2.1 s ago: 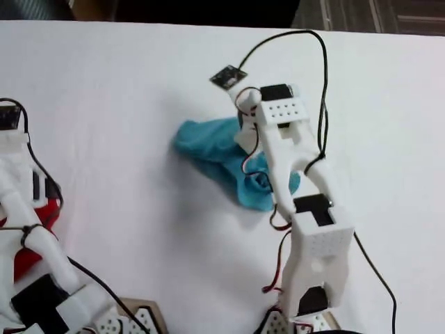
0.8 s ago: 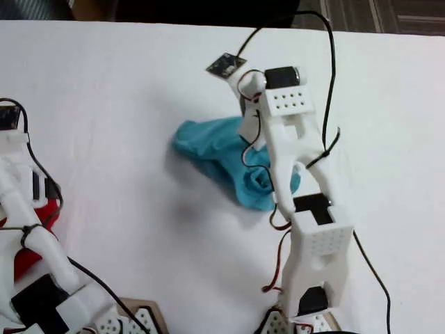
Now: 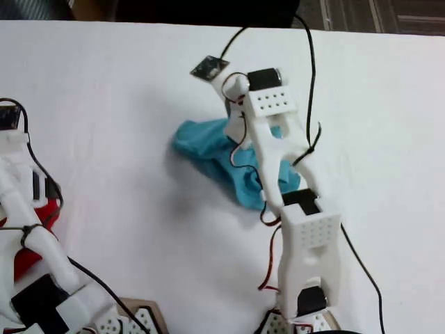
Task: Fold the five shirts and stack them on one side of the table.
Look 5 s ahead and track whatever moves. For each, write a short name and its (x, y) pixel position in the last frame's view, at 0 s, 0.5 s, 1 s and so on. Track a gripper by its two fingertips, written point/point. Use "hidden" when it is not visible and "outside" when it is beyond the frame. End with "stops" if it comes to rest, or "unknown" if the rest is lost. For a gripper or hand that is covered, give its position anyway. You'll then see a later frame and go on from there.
teal shirt: (243, 157) (243, 157) (243, 157) (243, 157) (243, 157) (243, 157) (243, 157) (249, 154) (262, 145) (280, 138) (282, 139)
left gripper: (33, 207)/(56, 202) (33, 207)/(56, 202) (33, 207)/(56, 202) (33, 207)/(56, 202) (33, 207)/(56, 202) (33, 207)/(56, 202) (34, 206)/(56, 201) (46, 203)/(69, 200) (85, 197)/(109, 201) (99, 196)/(123, 202) (104, 199)/(128, 207)
right gripper: (243, 147)/(257, 134) (243, 148)/(257, 134) (240, 135)/(253, 122) (237, 134)/(253, 125) (229, 143)/(243, 136) (230, 143)/(239, 137) (237, 138)/(241, 134) (272, 115)/(277, 111) (327, 88)/(332, 84) (355, 80)/(361, 76) (357, 82)/(362, 79)

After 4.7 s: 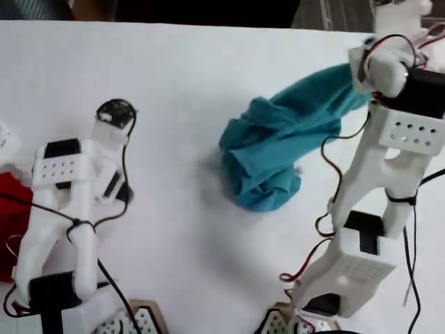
teal shirt: (287, 135) (278, 142) (268, 148) (267, 149) (261, 150) (250, 153) (218, 163) (188, 168) (184, 168) stops
left gripper: (104, 196)/(128, 203) (104, 201)/(129, 209) (79, 208)/(104, 209) (64, 213)/(89, 212) (59, 215)/(84, 213) (59, 215)/(84, 213) (59, 215)/(84, 213) (59, 214)/(84, 212) (54, 175)/(79, 172) (99, 128)/(123, 135) (113, 118)/(137, 115)
right gripper: (366, 77)/(372, 72) (350, 86)/(356, 83) (329, 101)/(343, 94) (257, 148)/(271, 136) (212, 163)/(223, 151) (195, 151)/(203, 143) (158, 150)/(164, 144) (167, 136)/(180, 122) (239, 137)/(256, 124) (264, 166)/(282, 155) (270, 192)/(287, 180)

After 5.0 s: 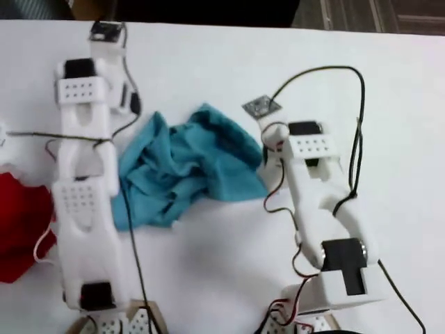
teal shirt: (182, 168) (182, 168) (182, 169) (181, 169) (178, 169) (175, 169) stops
left gripper: (113, 118)/(137, 115) (143, 116)/(166, 120) (146, 120)/(164, 123) (142, 124)/(151, 126) (120, 125)/(127, 126) (98, 126)/(104, 127) (86, 127)/(90, 127) stops
right gripper: (270, 192)/(287, 180) (273, 193)/(290, 182) (275, 193)/(292, 182) (273, 194)/(290, 183) (268, 197)/(284, 185) (263, 200)/(279, 188) (256, 201)/(272, 189) (248, 201)/(262, 189) (239, 201)/(253, 189) (238, 200)/(252, 188) (242, 198)/(257, 186)

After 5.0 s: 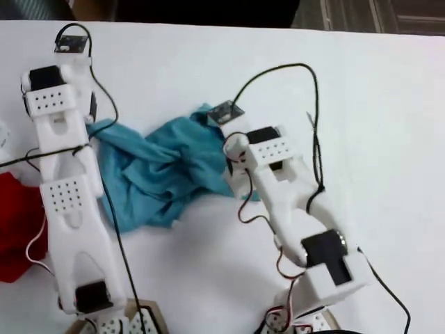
teal shirt: (172, 168) (172, 167) (171, 166) (162, 149) (175, 126) (212, 124) (250, 122) (249, 129) (240, 139) (245, 157) (254, 177)
left gripper: (86, 127)/(90, 127) (86, 127)/(90, 127) (86, 127)/(90, 127) (76, 99)/(82, 99) (64, 72)/(70, 72) (53, 84)/(59, 84) (42, 96)/(49, 96) (26, 100)/(33, 100) (10, 102)/(17, 102) (15, 114)/(22, 113) (26, 129)/(33, 127)
right gripper: (242, 198)/(257, 186) (247, 194)/(254, 188) (246, 187)/(251, 182) (255, 116)/(261, 111) (287, 68)/(294, 63) (339, 38)/(347, 35) (391, 9)/(401, 8) (410, 22)/(420, 21) (420, 45)/(430, 44) (431, 77)/(438, 78) (442, 111)/(444, 115)

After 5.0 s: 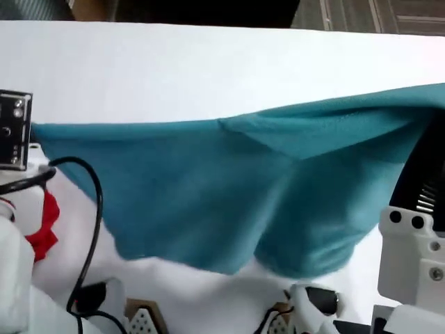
teal shirt: (254, 177) (258, 161) (263, 191) (251, 190) (232, 168) (222, 158) (221, 166) (222, 175) (226, 182) (227, 186) (226, 187)
left gripper: (26, 129)/(33, 127) (33, 134)/(38, 130) (26, 145)/(35, 145) (31, 143)/(38, 141) (65, 112)/(71, 112) (89, 100)/(95, 102) (94, 114)/(100, 116) (97, 126)/(103, 128) (113, 161)/(118, 164) (116, 186)/(121, 189) (117, 195)/(122, 198)
right gripper: (442, 111)/(444, 115) (442, 110)/(444, 114) (439, 106)/(444, 109) (426, 110)/(435, 111) (365, 68)/(373, 65) (322, 53)/(328, 48) (313, 75)/(318, 70) (314, 113)/(319, 109) (311, 154)/(316, 150) (314, 182)/(319, 177) (313, 199)/(318, 194)

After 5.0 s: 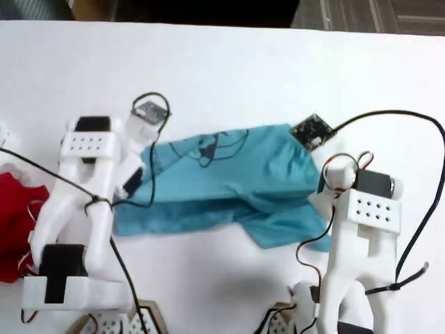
left gripper: (117, 195)/(122, 198) (115, 212)/(120, 214) (115, 212)/(120, 214) (118, 225)/(123, 228) (118, 225)/(123, 229) (118, 225)/(123, 229) (118, 225)/(123, 229) (119, 223)/(140, 233) (117, 200)/(141, 208) (114, 176)/(142, 183) (115, 174)/(143, 180)
right gripper: (313, 199)/(318, 194) (313, 200)/(318, 195) (317, 201)/(323, 196) (311, 215)/(317, 210) (307, 228)/(313, 223) (318, 219)/(324, 214) (311, 223)/(316, 218) (311, 233)/(325, 223) (307, 203)/(323, 192) (302, 174)/(320, 162) (303, 167)/(321, 156)

